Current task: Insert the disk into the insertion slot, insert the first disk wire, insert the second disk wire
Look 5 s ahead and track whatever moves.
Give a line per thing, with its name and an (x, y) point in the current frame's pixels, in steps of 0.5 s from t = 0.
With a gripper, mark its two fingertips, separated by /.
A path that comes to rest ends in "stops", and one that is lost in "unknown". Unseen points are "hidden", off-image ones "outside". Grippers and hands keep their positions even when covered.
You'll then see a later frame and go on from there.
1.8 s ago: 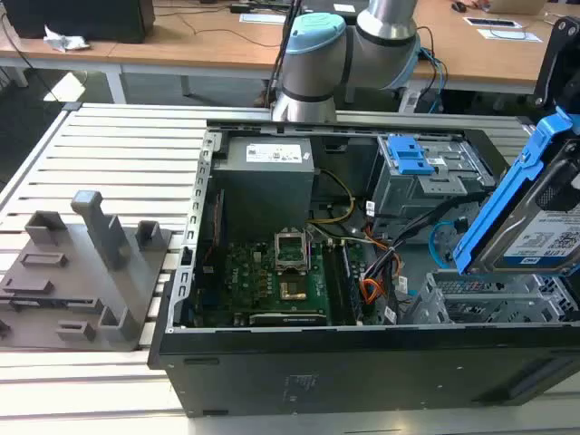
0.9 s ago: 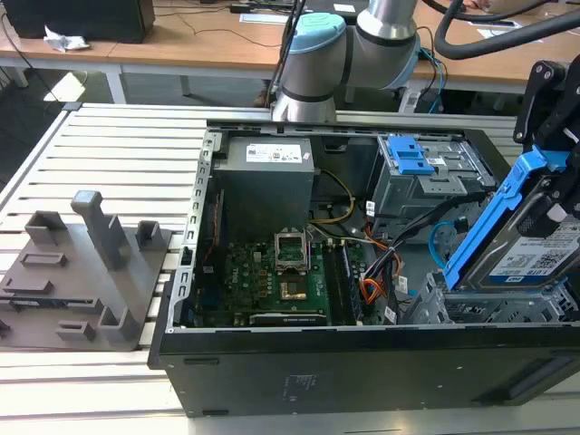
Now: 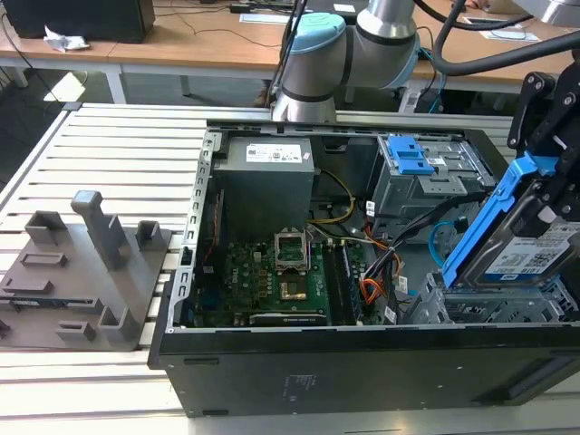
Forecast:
hard disk in blue caddy: (538, 227) (536, 229) (533, 233) (528, 238) (523, 245) (518, 252) (512, 261) (503, 272) (487, 289) (470, 305) (470, 305)
gripper: (507, 204)/(522, 227) (504, 207)/(519, 230) (501, 209)/(515, 232) (497, 214)/(511, 237) (491, 222)/(504, 245) (486, 230)/(499, 252) (480, 239)/(491, 262) (477, 243)/(488, 265) (476, 240)/(490, 268) (478, 246)/(486, 262) (482, 254)/(482, 254)

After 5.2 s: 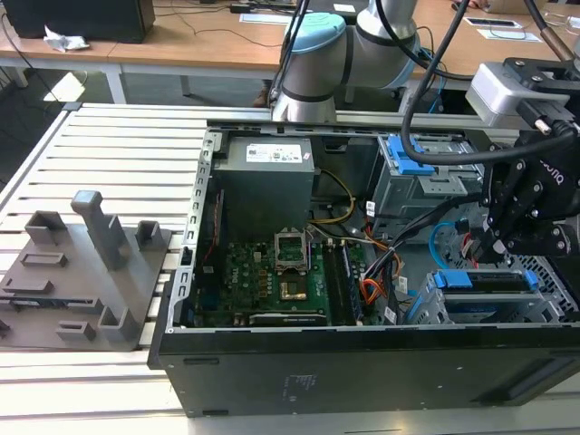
gripper: (482, 254)/(482, 254) (492, 254)/(492, 254) (504, 238)/(504, 239) (493, 219)/(493, 219) (490, 216)/(491, 218) (483, 212)/(491, 226) (478, 217)/(485, 230) (477, 226)/(485, 239) (478, 228)/(484, 240) (480, 231)/(482, 236) (481, 232)/(484, 237)

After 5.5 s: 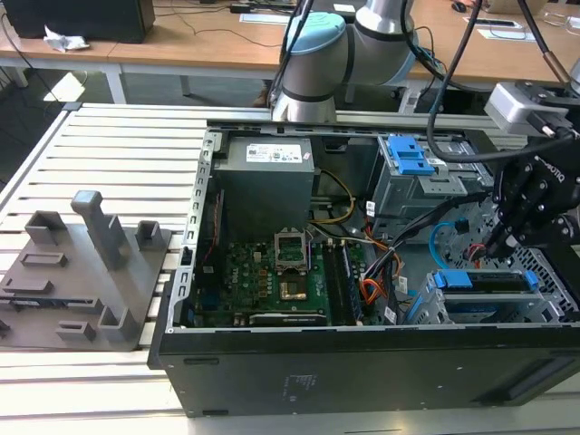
gripper: (493, 245)/(497, 251) (502, 261)/(505, 267) (503, 262)/(506, 267) (501, 263)/(504, 269) (499, 266)/(503, 271) (498, 268)/(501, 274) (500, 261)/(506, 273) (512, 246)/(519, 258) (524, 241)/(524, 242) (502, 241)/(502, 242) (502, 241)/(502, 242)

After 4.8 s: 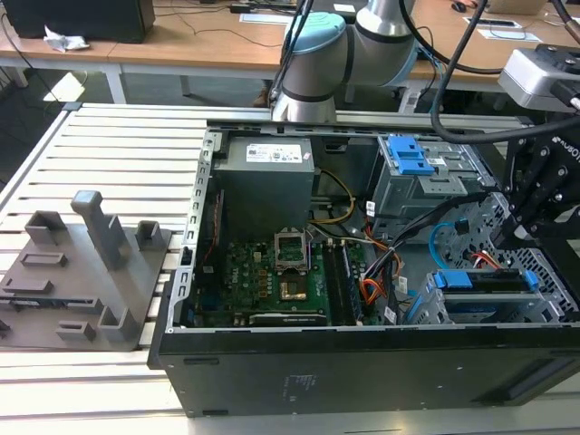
gripper: (502, 241)/(502, 242) (502, 241)/(502, 242) (499, 236)/(505, 247) (496, 235)/(507, 251) (493, 233)/(506, 248) (472, 208)/(484, 221) (458, 207)/(469, 220) (449, 208)/(460, 221) (446, 210)/(458, 222) (447, 219)/(459, 231) (449, 223)/(457, 230)

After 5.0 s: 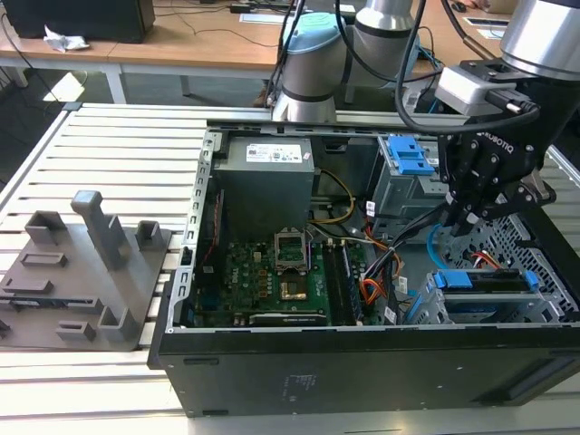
blue SATA data cable: (440, 241) (442, 243) (443, 246) (444, 248) (446, 251) (446, 252) (447, 252) (448, 253) (447, 253) (450, 253) (455, 253)
gripper: (449, 223)/(457, 230) (450, 223)/(456, 230) (451, 227)/(458, 233) (460, 245)/(467, 252) (460, 245)/(467, 252) (457, 242)/(469, 254) (461, 249)/(474, 261) (465, 253)/(469, 257) (466, 255)/(470, 259) (462, 257)/(465, 261) (477, 257)/(480, 262)

